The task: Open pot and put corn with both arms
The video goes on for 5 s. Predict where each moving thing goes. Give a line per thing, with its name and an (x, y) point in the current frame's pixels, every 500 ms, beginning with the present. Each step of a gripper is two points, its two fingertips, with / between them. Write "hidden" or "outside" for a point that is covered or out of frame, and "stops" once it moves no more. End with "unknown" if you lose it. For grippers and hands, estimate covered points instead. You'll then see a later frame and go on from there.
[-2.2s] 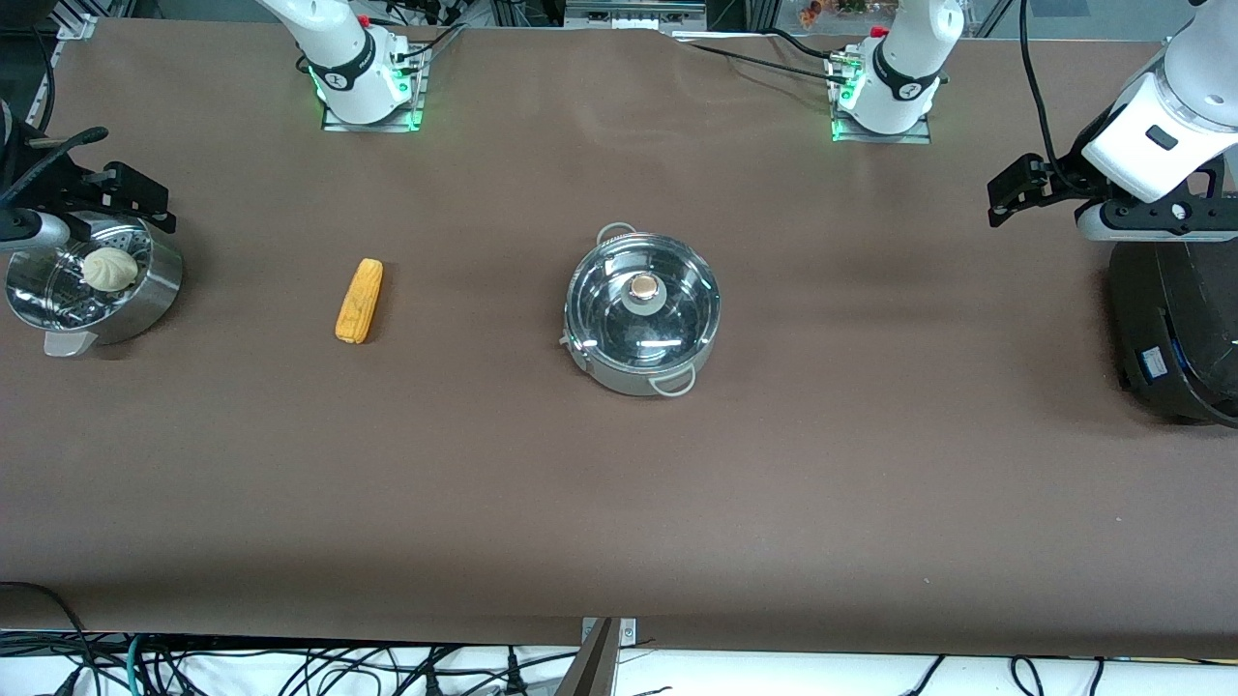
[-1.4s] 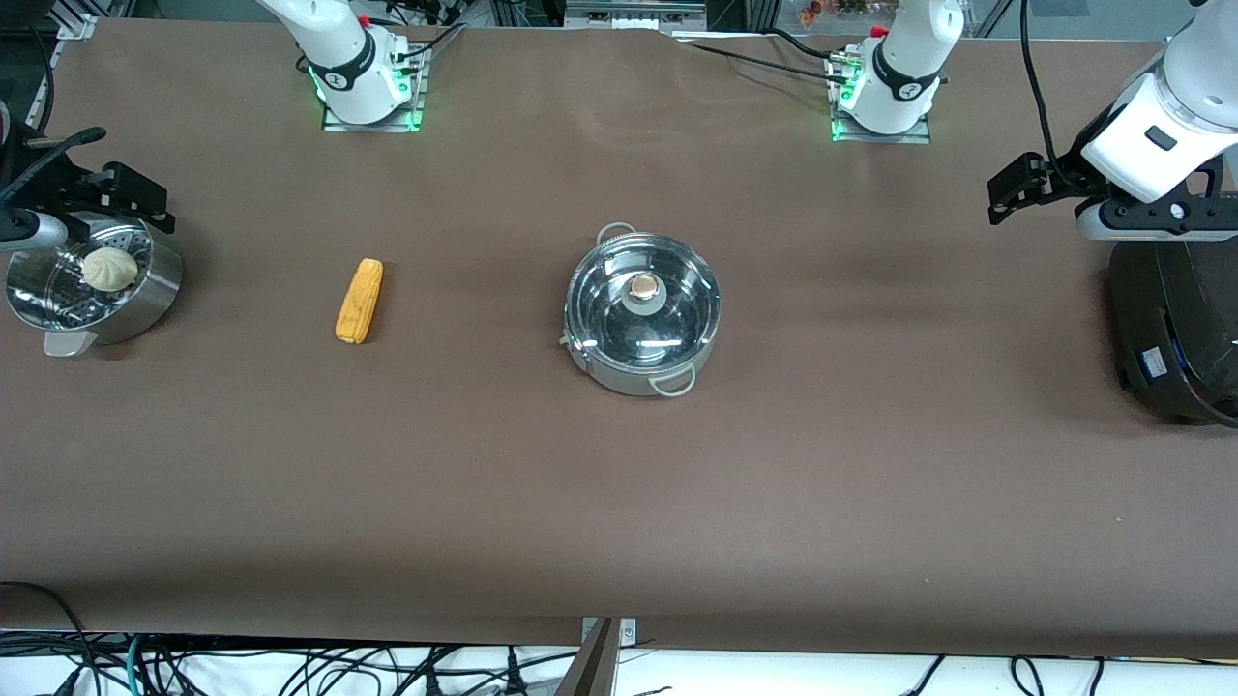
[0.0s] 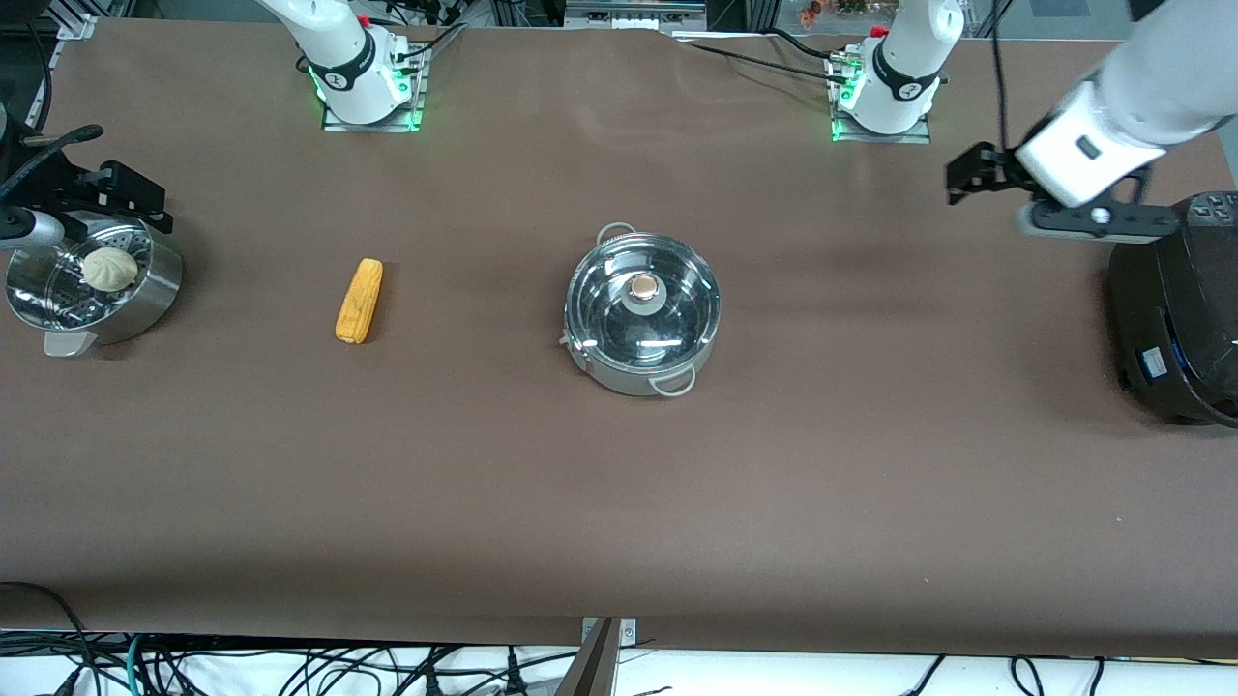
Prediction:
glass pot lid: (642, 302) (642, 302) (642, 302) (642, 302) (642, 302) (642, 302) (642, 302) (644, 302) (668, 305) (770, 317) (899, 336)
robot's left gripper: (951, 197)/(1028, 202) (814, 206)/(885, 211) (659, 235)/(721, 229) (622, 269)/(680, 260) (608, 283)/(666, 276) (609, 286)/(665, 280) (618, 290)/(663, 285) (627, 290)/(657, 287) (645, 271)/(676, 267) (759, 306)/(793, 304) (894, 323)/(929, 328)
robot's right gripper: (88, 235)/(167, 227) (88, 235)/(166, 226) (98, 248)/(175, 240) (102, 259)/(177, 253) (114, 279)/(187, 273) (120, 285)/(192, 279) (131, 297)/(202, 291) (201, 317)/(263, 318) (289, 320)/(342, 326) (316, 310)/(365, 316) (331, 313)/(377, 319)

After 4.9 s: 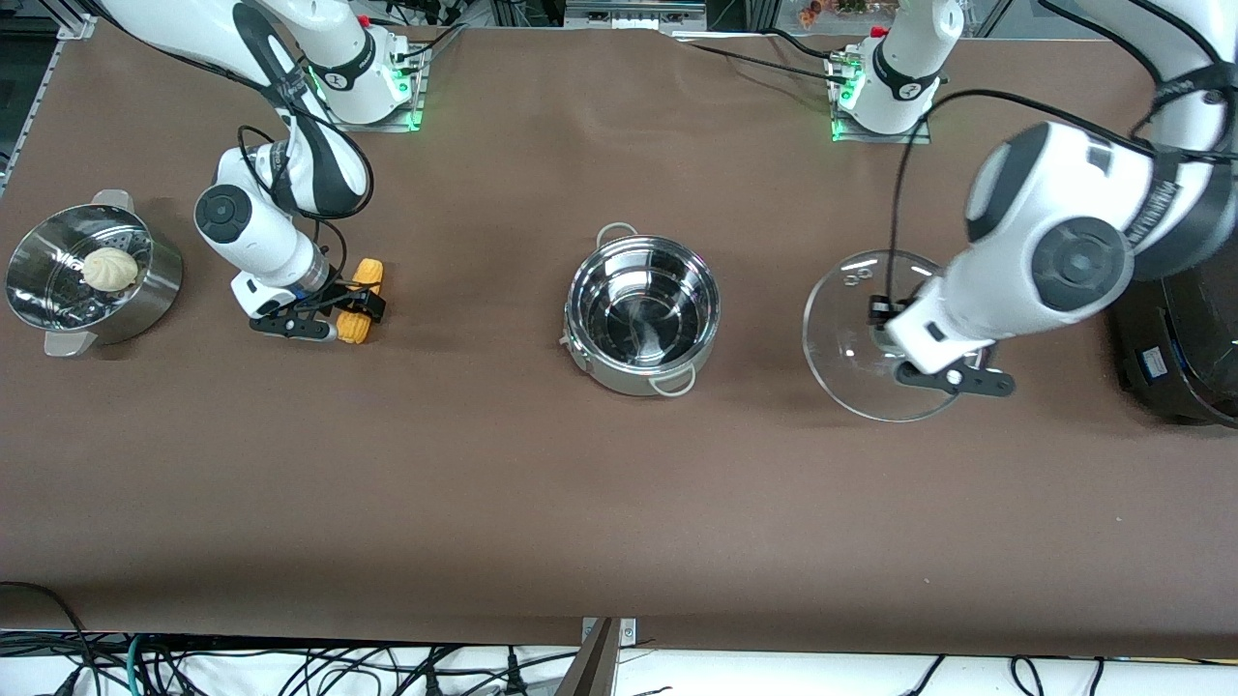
glass pot lid: (892, 334) (939, 348) (933, 356) (920, 365) stops
yellow corn cob: (360, 300) (364, 302) (364, 304) (399, 302) (466, 293) (568, 275) (646, 280) (648, 294) (642, 314) (635, 318) (627, 316)
robot's left gripper: (881, 322)/(916, 326) (937, 337)/(968, 343) (929, 345)/(957, 352) (915, 357)/(942, 364) (924, 346)/(975, 359) (989, 271)/(1060, 284) (1044, 213)/(1128, 227) (1040, 201)/(1124, 212) (1000, 246)/(1076, 254) (1020, 239)/(1097, 245) (1033, 239)/(1113, 241)
robot's right gripper: (329, 313)/(376, 319) (346, 312)/(374, 315) (353, 316)/(370, 318) (340, 319)/(359, 320) (415, 311)/(432, 311) (554, 288)/(571, 290) (640, 285)/(656, 288) (640, 298)/(657, 301) (617, 302)/(665, 314) (583, 312)/(639, 327) (437, 306)/(504, 317)

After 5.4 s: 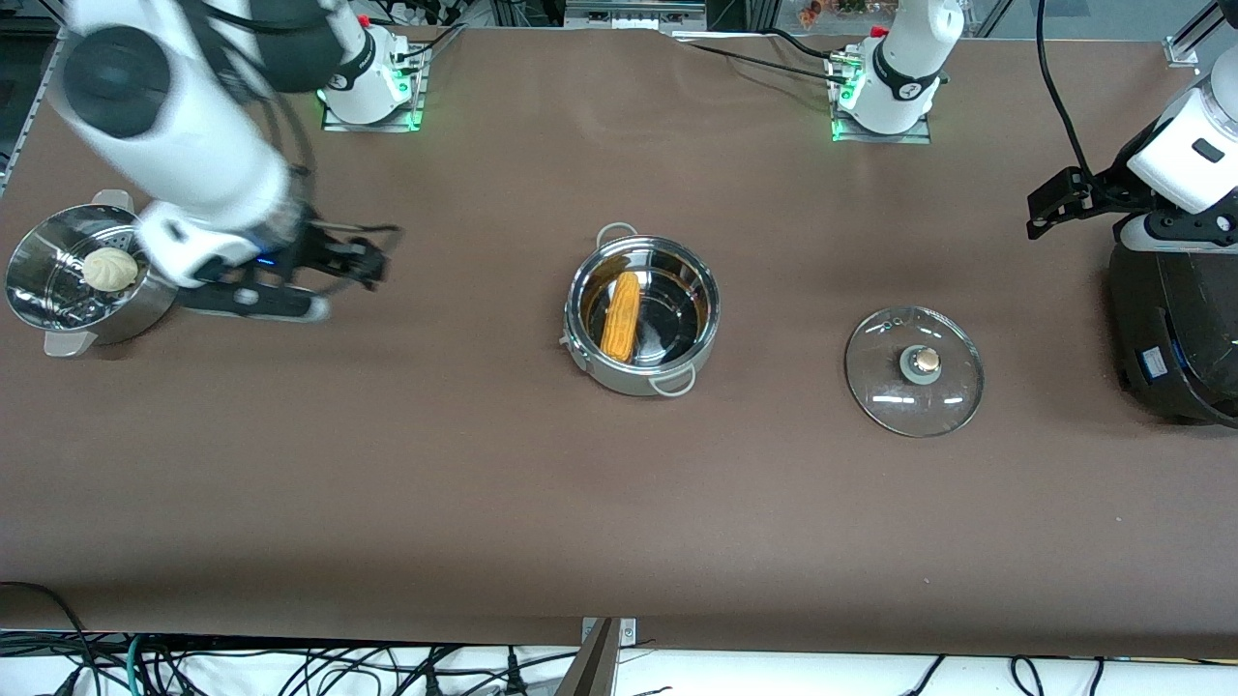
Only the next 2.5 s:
robot's right gripper: (294, 276)/(368, 283) (131, 216)/(211, 220) (120, 211)/(199, 211) stops

